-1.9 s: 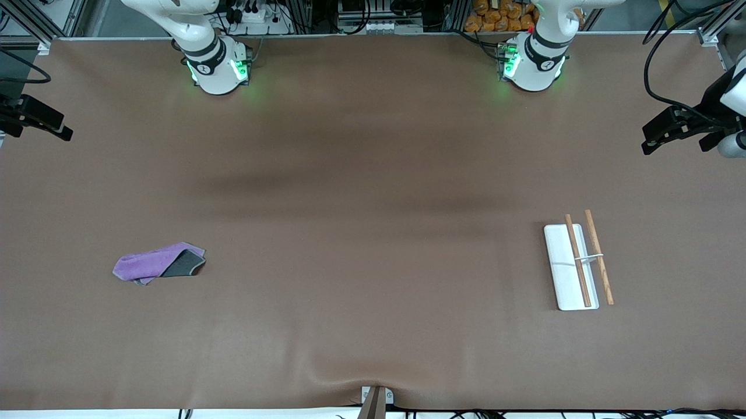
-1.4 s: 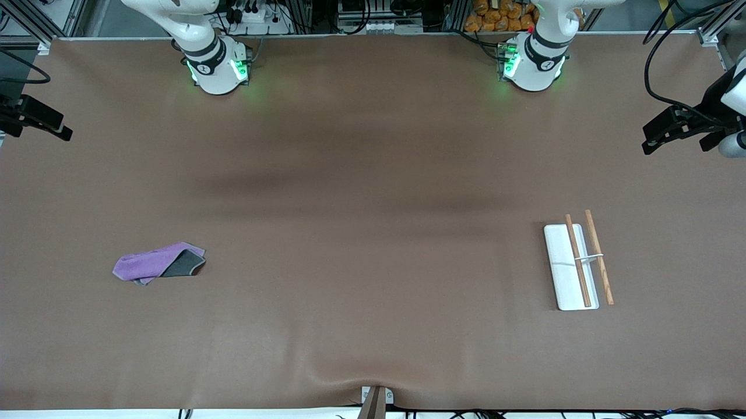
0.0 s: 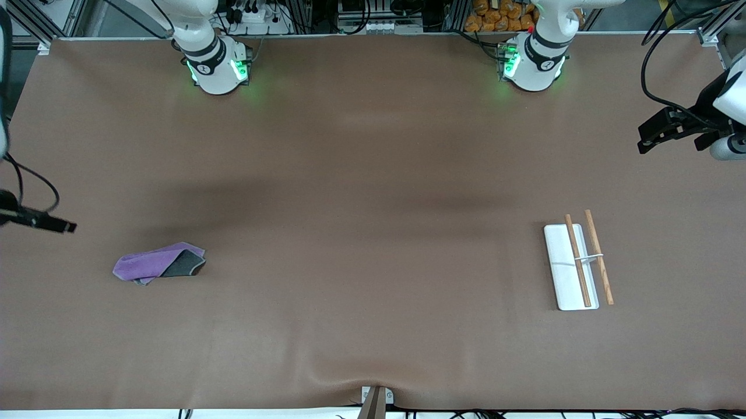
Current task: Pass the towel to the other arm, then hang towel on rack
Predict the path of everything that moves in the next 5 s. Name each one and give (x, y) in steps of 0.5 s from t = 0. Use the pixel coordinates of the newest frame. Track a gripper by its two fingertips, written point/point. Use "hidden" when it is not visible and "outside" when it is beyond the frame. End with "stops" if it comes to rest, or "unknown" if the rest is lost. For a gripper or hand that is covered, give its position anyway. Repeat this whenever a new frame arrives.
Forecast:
purple and grey towel: (161, 263) (161, 263) (161, 263) (161, 263) (163, 263) (169, 263) (193, 253) (269, 245) (326, 223) (363, 208) (372, 215)
robot's left gripper: (642, 150)/(695, 146) (643, 149)/(695, 146) (644, 149)/(696, 145) (643, 149)/(695, 145) (642, 149)/(695, 146) (637, 150)/(689, 147) (632, 151)/(683, 147) (603, 162)/(647, 154) (513, 194)/(549, 178) (449, 218)/(475, 193) (426, 224)/(443, 193)
robot's right gripper: (39, 217)/(73, 228) (87, 246)/(113, 261) (106, 252)/(128, 267) (114, 253)/(135, 269) (126, 259)/(133, 265) (131, 264)/(132, 264) (162, 258)/(163, 258) (248, 243)/(249, 244) (313, 217)/(314, 217) (351, 199)/(352, 200) (359, 207)/(360, 208)

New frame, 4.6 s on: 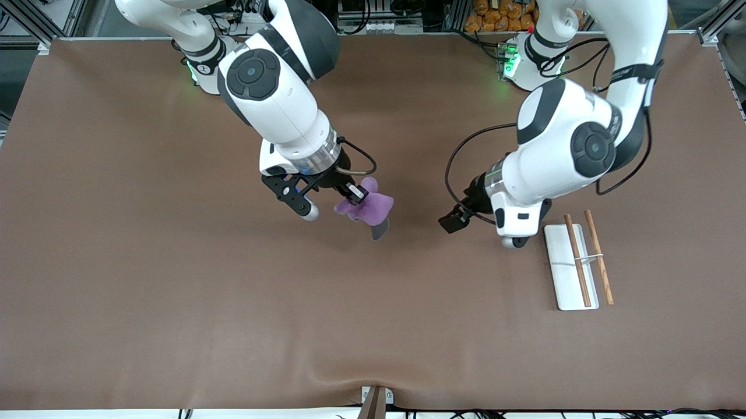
purple and grey towel: (369, 208) (373, 217) (376, 221) (377, 221) (376, 220) (380, 222) (394, 230) (450, 236) (524, 242) (546, 243) (564, 246)
robot's left gripper: (442, 222)/(465, 195) (421, 226)/(436, 193) (402, 231)/(407, 195) (396, 229)/(397, 193) (390, 217)/(390, 207) (396, 222)/(396, 221) (428, 223)/(428, 222) (476, 227)/(476, 226) (540, 232)/(541, 231) (573, 239)/(574, 238) (610, 244)/(611, 244)
robot's right gripper: (355, 200)/(357, 201) (360, 209)/(362, 210) (364, 214)/(365, 215) (366, 215)/(367, 216) (366, 215)/(367, 216) (367, 215)/(368, 216) (361, 214)/(367, 222) (334, 213)/(355, 240) (228, 218)/(258, 241) (134, 215)/(170, 226) (62, 192)/(108, 191)

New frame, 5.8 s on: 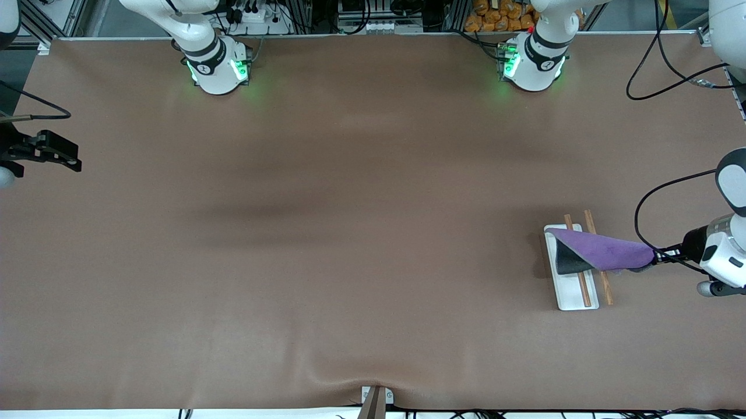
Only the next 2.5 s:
robot's left gripper: (655, 261)/(656, 261) (655, 266)/(660, 265) (666, 270)/(697, 267) (673, 235)/(717, 233) (651, 192)/(697, 188) (639, 176)/(686, 170)
robot's right gripper: (25, 172)/(78, 167) (47, 154)/(97, 147) (33, 159)/(84, 153) (21, 157)/(73, 156) outside/(41, 125) outside/(37, 126)

